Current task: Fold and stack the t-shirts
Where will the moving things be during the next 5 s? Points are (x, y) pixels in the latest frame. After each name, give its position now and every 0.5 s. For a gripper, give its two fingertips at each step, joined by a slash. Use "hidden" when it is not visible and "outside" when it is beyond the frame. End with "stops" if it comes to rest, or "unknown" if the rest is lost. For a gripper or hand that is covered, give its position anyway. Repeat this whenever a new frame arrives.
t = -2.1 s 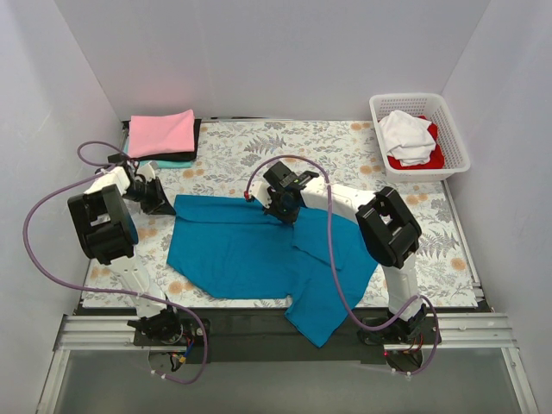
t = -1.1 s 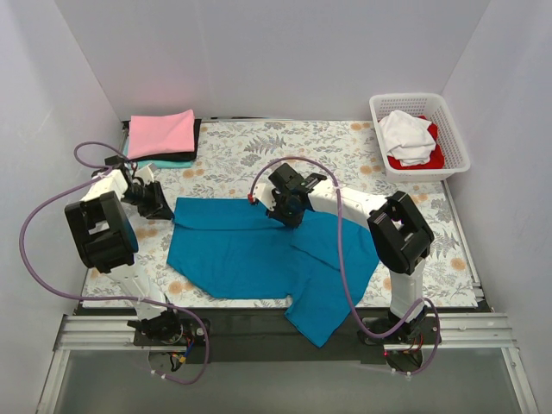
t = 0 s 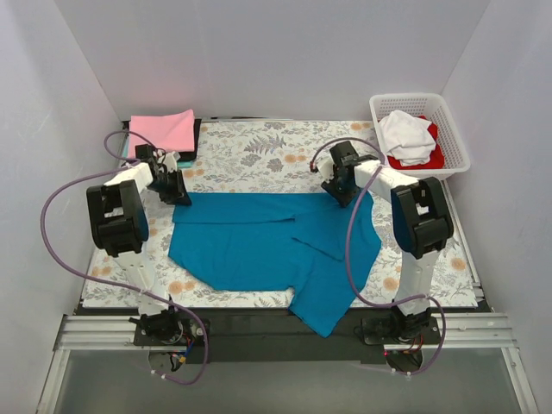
teal t-shirt: (279, 248) (279, 218) (279, 217) (279, 217) (278, 218) (276, 219) (274, 219) (274, 219) (275, 222) stops
robot's left gripper: (187, 204)/(191, 203) (191, 184)/(199, 182) (192, 206)/(201, 208) (206, 216)/(214, 221) (198, 228)/(203, 232) (194, 238)/(195, 239) (169, 249)/(178, 258) (177, 261)/(183, 271) (176, 258)/(177, 261) stops
robot's right gripper: (343, 205)/(348, 201) (337, 177)/(345, 169) (328, 193)/(333, 186) (338, 224)/(343, 217) (342, 226)/(347, 220) (343, 229)/(348, 223) (348, 232)/(352, 225) (347, 251)/(349, 245) (342, 268)/(344, 262) (339, 269)/(341, 257) (345, 274)/(345, 261)

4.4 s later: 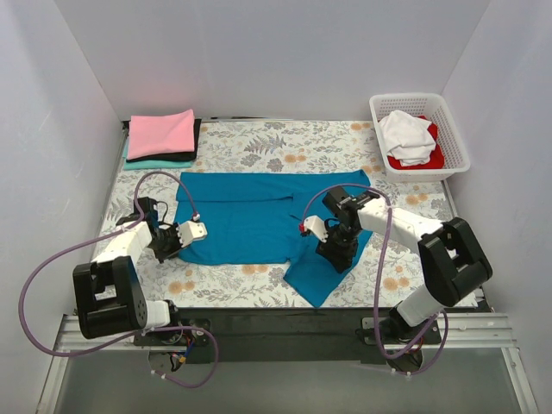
teal t-shirt: (276, 225) (275, 225) (275, 225) (274, 224) (276, 214) (277, 208) (277, 206) (277, 204) (277, 204) (277, 204) (277, 209)
robot's left gripper: (175, 255)/(176, 257) (175, 256)/(176, 257) (178, 262)/(178, 263) (174, 237)/(175, 239) (172, 219)/(173, 220) (172, 207)/(173, 208) (176, 202)/(177, 203) (182, 200)/(183, 201) (167, 200)/(178, 205) (169, 216)/(185, 218) (176, 220)/(181, 221)
robot's right gripper: (338, 272)/(341, 261) (344, 273)/(345, 260) (348, 264)/(348, 264) (351, 247)/(351, 247) (347, 219)/(347, 219) (345, 199)/(345, 199) (348, 195)/(348, 195) (347, 198)/(347, 198) (354, 196)/(359, 185) (361, 213)/(368, 208) (365, 222)/(367, 221)

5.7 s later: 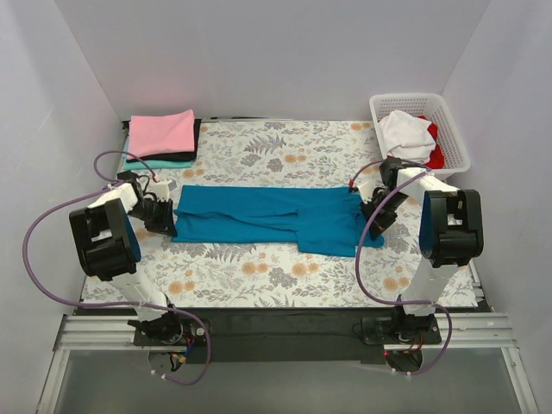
robot's left gripper: (175, 235)/(177, 235) (186, 200)/(196, 208) (281, 233)/(279, 249) (301, 244)/(296, 257) (305, 244)/(302, 250) (309, 235)/(308, 236) (304, 195)/(305, 197) (301, 188)/(301, 190) (293, 186)/(296, 194) (239, 178)/(246, 182) (232, 191)/(242, 196)
robot's right gripper: (373, 238)/(373, 238) (365, 221)/(370, 217) (353, 251)/(359, 249) (350, 259)/(357, 258) (351, 257)/(351, 257) (346, 232)/(346, 232) (343, 202)/(343, 202) (342, 179)/(342, 179) (342, 178)/(342, 178) (340, 180)/(340, 180) (329, 192)/(329, 192)

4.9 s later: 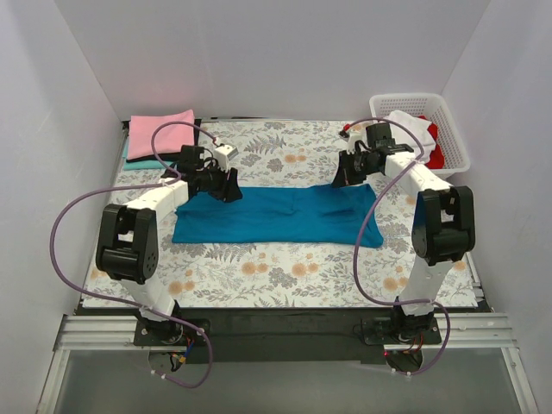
robot's left gripper: (234, 191)/(243, 196) (226, 191)/(239, 197) (228, 193)/(240, 199) (270, 185)/(279, 193) (314, 199)/(322, 211) (313, 193)/(321, 204) (298, 189)/(307, 198) (243, 179)/(249, 182) (188, 205)/(196, 207) (189, 203)/(193, 205) (187, 201)/(189, 202)
robot's right gripper: (332, 186)/(332, 186) (316, 208)/(316, 208) (310, 217)/(314, 217) (331, 200)/(333, 199) (345, 207)/(353, 202) (349, 203)/(349, 203) (351, 196)/(351, 196) (349, 201)/(357, 196) (326, 187)/(329, 185) (324, 205)/(326, 204) (324, 204)/(326, 203)

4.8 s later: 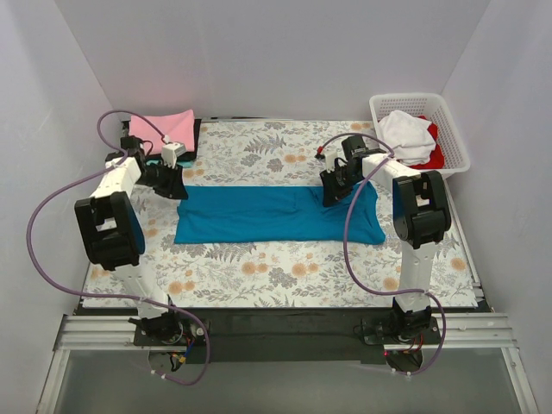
teal t-shirt: (279, 214) (277, 209) (274, 198) (275, 192) (277, 204) (283, 228) (288, 233) (292, 220) (297, 204) stops
robot's left gripper: (186, 196)/(189, 197) (190, 211)/(192, 212) (189, 205)/(192, 205) (217, 200)/(218, 201) (221, 224)/(222, 225) (296, 281)/(296, 283) (266, 224)/(267, 225) (235, 216)/(236, 216) (229, 183)/(248, 189) (242, 185)/(250, 213) (263, 275)/(261, 289)
robot's right gripper: (325, 205)/(327, 204) (324, 202)/(326, 201) (316, 179)/(318, 176) (311, 161)/(323, 148) (322, 157)/(339, 142) (342, 179)/(357, 166) (336, 200)/(337, 199) (322, 163)/(323, 162) (317, 158)/(331, 142) (325, 183)/(336, 153) (329, 274)/(324, 256)

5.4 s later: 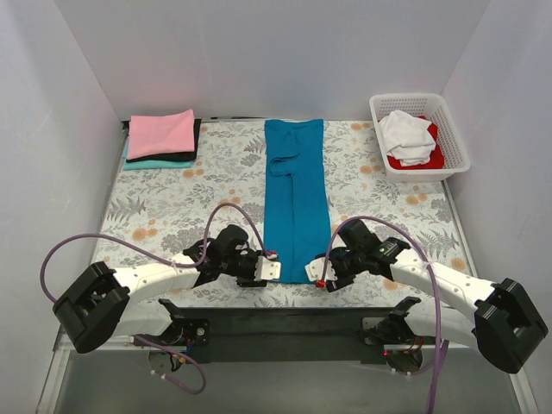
teal t-shirt: (297, 204) (296, 203) (296, 203) (294, 202) (294, 195) (294, 188) stops
robot's left gripper: (269, 270)/(267, 283) (271, 271)/(269, 281) (275, 281)/(274, 283) (278, 263)/(278, 265) (278, 224)/(278, 225) (276, 194)/(277, 195) (273, 186)/(274, 187) (271, 186)/(271, 188) (262, 173)/(265, 179) (273, 188)/(281, 194) (288, 231)/(297, 224)
robot's right gripper: (327, 281)/(321, 266) (323, 280)/(320, 275) (319, 282)/(319, 282) (313, 269)/(313, 269) (314, 223)/(314, 223) (314, 196)/(314, 196) (311, 188)/(311, 188) (311, 185)/(311, 185) (318, 175)/(319, 161) (311, 189)/(313, 185) (299, 227)/(305, 226)

